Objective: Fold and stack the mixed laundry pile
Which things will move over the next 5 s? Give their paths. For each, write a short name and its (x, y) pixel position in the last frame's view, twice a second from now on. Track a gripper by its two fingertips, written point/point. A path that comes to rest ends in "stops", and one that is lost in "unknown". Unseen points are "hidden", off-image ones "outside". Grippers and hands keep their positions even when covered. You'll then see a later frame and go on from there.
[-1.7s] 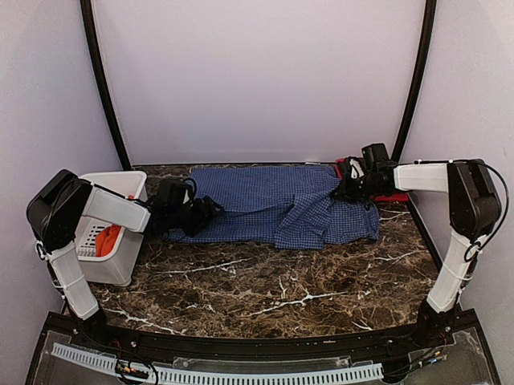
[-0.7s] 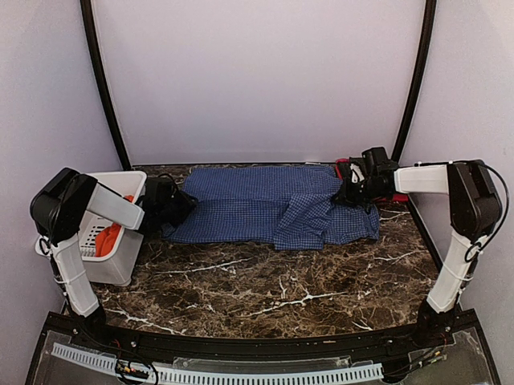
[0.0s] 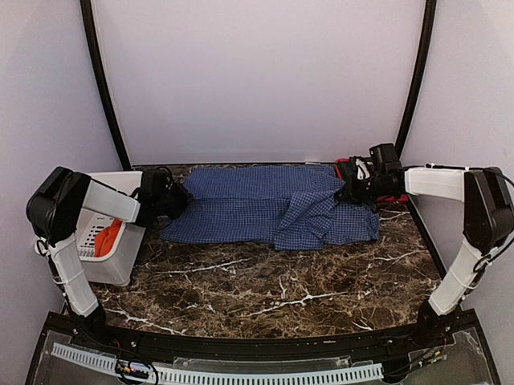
blue checked shirt: (271, 207) (270, 208) (269, 209) (269, 209) (269, 209) (268, 214) (269, 224) (269, 225) (268, 219) stops
robot's left gripper: (192, 196)/(192, 196) (175, 199)/(187, 184) (183, 200)/(198, 188) (188, 208)/(200, 198) (192, 204)/(192, 204) (175, 214)/(175, 214) (163, 266)/(163, 266) (163, 259)/(164, 259) (165, 230)/(165, 229) (177, 221)/(177, 221) (179, 223)/(179, 223)
robot's right gripper: (336, 196)/(336, 196) (340, 207)/(340, 207) (339, 219)/(339, 219) (339, 220)/(339, 220) (339, 220)/(339, 220) (349, 218)/(349, 218) (350, 268)/(350, 269) (350, 269)/(351, 269) (343, 239)/(343, 239) (340, 232)/(340, 232) (336, 229)/(336, 229)

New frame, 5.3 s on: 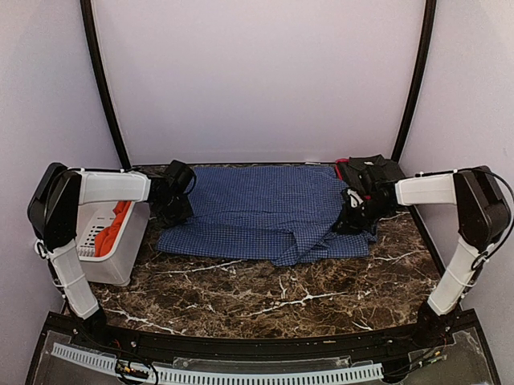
robot's left gripper: (180, 221)/(181, 221) (173, 225)/(177, 223) (163, 209)/(187, 200) (247, 246)/(262, 261) (275, 253)/(284, 270) (287, 262)/(287, 263) (297, 241)/(297, 241) (278, 203)/(278, 203) (298, 210)/(298, 210) (262, 197)/(271, 195) (263, 236)/(275, 240)
robot's right gripper: (333, 229)/(337, 230) (334, 213)/(346, 217) (345, 230)/(351, 233) (337, 238)/(341, 240) (338, 247)/(341, 248) (337, 252)/(339, 253) (337, 252)/(339, 253) (337, 252)/(339, 253) (344, 246)/(346, 247) (345, 237)/(348, 239) (332, 239)/(338, 241)

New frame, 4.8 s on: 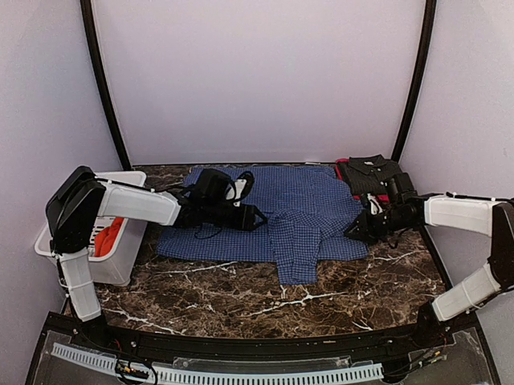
blue checked shirt: (267, 218) (267, 218) (267, 218) (267, 218) (267, 215) (267, 215) (267, 216) (267, 216) (267, 216) (267, 223) (267, 245)
robot's left gripper: (254, 220)/(266, 222) (235, 243)/(251, 244) (207, 211)/(222, 206) (197, 205)/(212, 198) (189, 200)/(205, 194) (175, 198)/(194, 190) (166, 198)/(185, 189) (172, 211)/(192, 204) (207, 220)/(224, 220) (208, 248)/(222, 249) (218, 291)/(231, 295)
robot's right gripper: (344, 234)/(349, 236) (302, 257)/(311, 253) (280, 287)/(291, 275) (283, 282)/(284, 281) (292, 185)/(292, 184) (269, 170)/(270, 170) (235, 211)/(235, 211) (219, 207)/(228, 206) (282, 212)/(294, 211) (298, 245)/(309, 244) (303, 289)/(315, 288)

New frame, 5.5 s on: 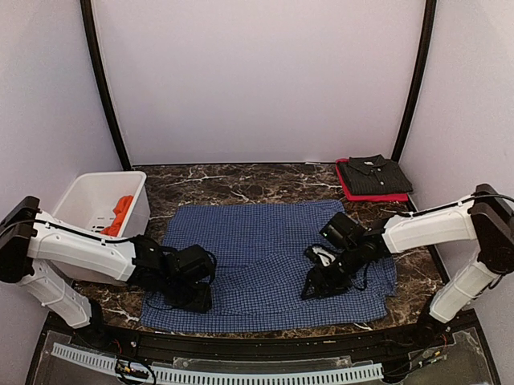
robot's left gripper: (193, 306)/(208, 308) (180, 261)/(204, 262) (194, 226)/(214, 225) (202, 222)/(222, 221) (194, 206)/(214, 203) (186, 207)/(207, 204) (185, 206)/(206, 204) (179, 206)/(197, 204) (177, 209)/(194, 207) stops
robot's right gripper: (304, 297)/(318, 296) (317, 241)/(335, 240) (329, 218)/(338, 219) (333, 222)/(343, 223) (328, 188)/(337, 190) (327, 201)/(331, 201) (330, 189)/(331, 189) (343, 187)/(343, 187) (326, 188)/(334, 189) (323, 195)/(324, 195) (341, 183)/(341, 183)

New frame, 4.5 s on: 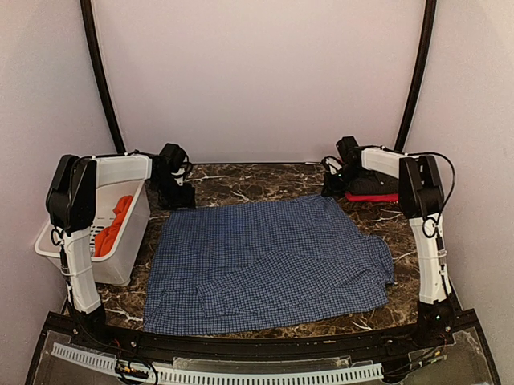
blue checked shirt: (264, 266) (264, 266) (264, 266) (264, 266) (264, 266) (265, 266) (277, 256) stops
robot's left gripper: (177, 209)/(195, 207) (176, 209)/(194, 207) (177, 208)/(194, 207) (177, 208)/(195, 207) (176, 208)/(195, 207) (177, 205)/(195, 204) (178, 196)/(195, 195) (190, 190)/(202, 192) (189, 197)/(196, 200) (195, 197)/(201, 200) (199, 198)/(199, 198)
robot's right gripper: (323, 195)/(325, 195) (339, 186)/(340, 186) (331, 181)/(338, 182) (324, 195)/(334, 194) (324, 195)/(332, 194) (328, 197)/(328, 197) (341, 188)/(341, 188) (335, 189)/(335, 189) stops

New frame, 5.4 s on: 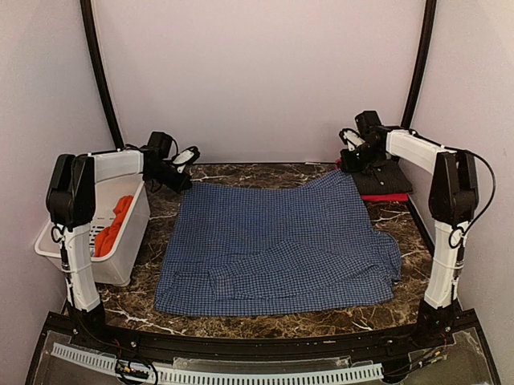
blue checked shirt: (277, 249) (275, 253) (277, 261) (277, 266) stops
robot's left gripper: (191, 187)/(191, 187) (182, 193)/(182, 193) (175, 212)/(175, 212) (176, 237)/(176, 237) (174, 242)/(174, 242) (170, 214)/(176, 225) (181, 246)/(186, 256) (181, 253)/(185, 263) (181, 261)/(184, 269) stops
robot's right gripper: (341, 170)/(341, 170) (349, 185)/(349, 185) (353, 197)/(353, 197) (360, 222)/(360, 222) (355, 243)/(356, 243) (354, 221)/(364, 222) (349, 246)/(360, 248) (350, 251)/(361, 253) (351, 254)/(362, 256) (366, 229)/(373, 232) (360, 235)/(364, 237)

